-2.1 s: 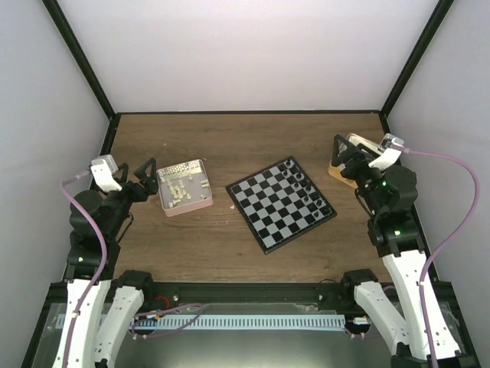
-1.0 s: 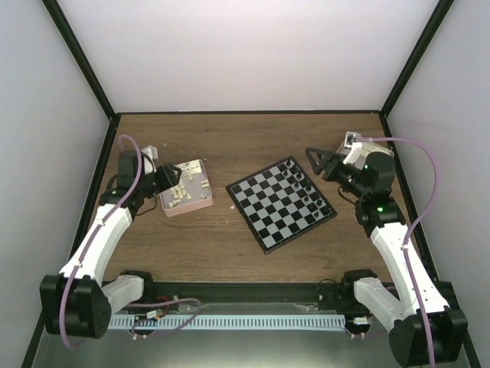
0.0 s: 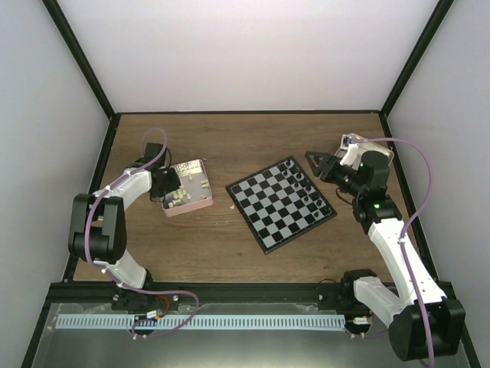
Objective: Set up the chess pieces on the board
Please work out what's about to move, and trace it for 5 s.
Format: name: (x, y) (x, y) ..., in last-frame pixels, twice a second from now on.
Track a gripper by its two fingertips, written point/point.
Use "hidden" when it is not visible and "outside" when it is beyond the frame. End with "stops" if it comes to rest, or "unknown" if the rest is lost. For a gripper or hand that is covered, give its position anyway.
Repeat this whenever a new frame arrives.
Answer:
white chess king: hidden hidden (218, 182) (246, 200) hidden hidden hidden hidden (250, 210) stops
left gripper: (178, 189)/(176, 182) (179, 186)/(177, 180) (217, 186)/(217, 179) (244, 201)/(249, 197) (250, 208)/(256, 205) stops
right gripper: (306, 153)/(317, 176) (307, 153)/(317, 176) (309, 156)/(317, 177) (309, 157)/(317, 178) (310, 159)/(317, 179) (310, 159)/(317, 179) (311, 160)/(318, 181) (311, 161)/(318, 182) (311, 167)/(317, 187) (312, 175)/(318, 197) (312, 178)/(318, 202)

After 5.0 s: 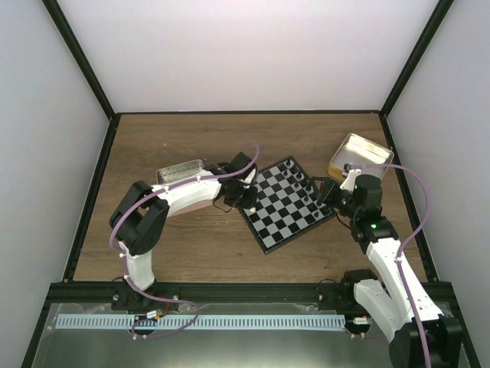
left gripper: (249, 209)/(255, 207) (249, 215)/(255, 214) (250, 217)/(256, 215) (250, 218)/(256, 215) (241, 213)/(248, 211) (214, 199)/(221, 196) (187, 185)/(194, 182) (184, 184)/(190, 181) (195, 177)/(201, 173) (218, 189)/(224, 186) (242, 203)/(248, 201)

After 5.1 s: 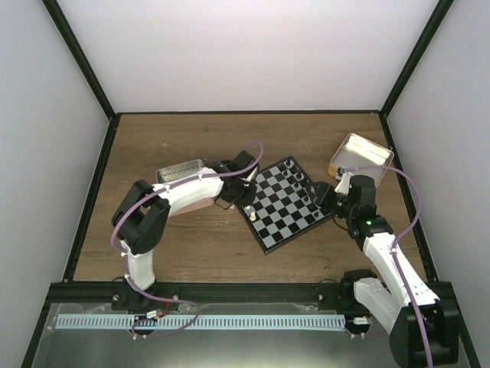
left gripper: (246, 205)/(252, 203) (248, 210)/(254, 208) (247, 207)/(254, 206) (226, 183)/(233, 180) (201, 182)/(207, 179) (193, 183)/(200, 180) (190, 180)/(197, 176) (201, 179)/(207, 176) (233, 192)/(239, 189) (237, 196)/(243, 193) (238, 194)/(245, 192)
right gripper: (307, 184)/(314, 202) (307, 184)/(314, 202) (307, 184)/(314, 202) (301, 185)/(307, 203) (286, 188)/(292, 205) (278, 191)/(286, 206) stops

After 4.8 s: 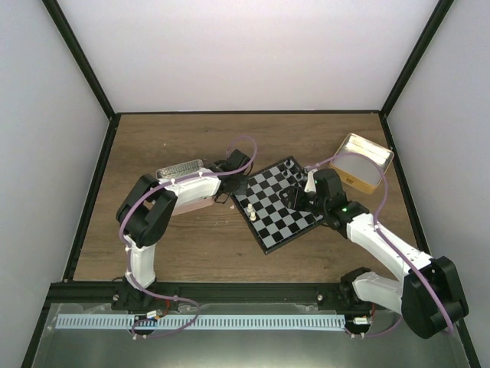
left gripper: (238, 194)/(244, 192) (238, 193)/(246, 192) (194, 183)/(201, 180) (173, 184)/(182, 180) (166, 185)/(173, 182) (165, 186)/(171, 182) (201, 187)/(206, 184) (241, 204)/(246, 201) (247, 207)/(253, 206) (244, 205)/(251, 204) (234, 193)/(241, 190)
right gripper: (279, 193)/(288, 209) (280, 194)/(289, 210) (280, 194)/(289, 211) (280, 194)/(289, 211) (280, 194)/(289, 211) (280, 194)/(289, 211) (284, 196)/(292, 215) (289, 200)/(298, 221) stops

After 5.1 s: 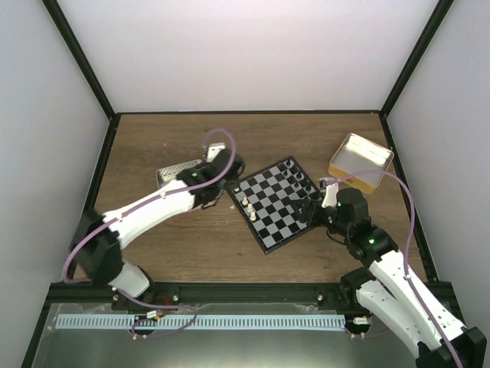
white chess bishop: hidden hidden hidden (178, 195) hidden (195, 192) (222, 184) (240, 193) (251, 191) hidden hidden
left gripper: (231, 190)/(239, 186) (197, 193)/(204, 188) (186, 193)/(193, 188) (183, 192)/(190, 187) (183, 196)/(189, 192) (192, 192)/(197, 188) (219, 186)/(221, 181) (237, 194)/(240, 189) (254, 200)/(257, 195) (263, 218)/(268, 215) (259, 228)/(265, 226)
right gripper: (292, 201)/(300, 222) (296, 194)/(303, 215) (297, 190)/(303, 210) (298, 184)/(303, 204) (296, 175)/(299, 195) (293, 169)/(296, 190) (292, 167)/(295, 189) (291, 167)/(295, 189) (293, 168)/(295, 189) (303, 168)/(300, 187) (312, 170)/(307, 190)

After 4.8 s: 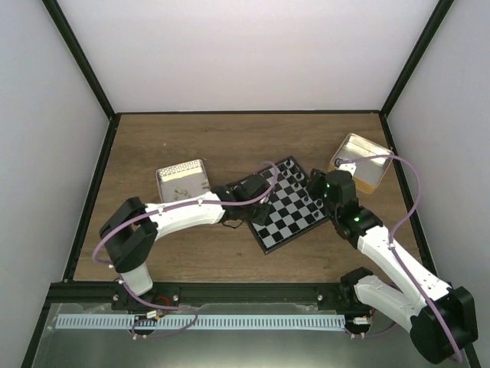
left gripper: (260, 225)/(265, 223) (259, 232)/(264, 230) (259, 232)/(265, 230) (250, 218)/(258, 219) (198, 186)/(205, 183) (181, 193)/(188, 189) (181, 197)/(187, 194) (184, 190)/(189, 187) (221, 185)/(226, 182) (241, 185)/(246, 183) (243, 186)/(249, 184)
right gripper: (312, 170)/(307, 190) (312, 170)/(306, 190) (312, 170)/(306, 190) (311, 170)/(306, 190) (310, 170)/(304, 190) (308, 172)/(300, 192) (306, 174)/(299, 194) stops

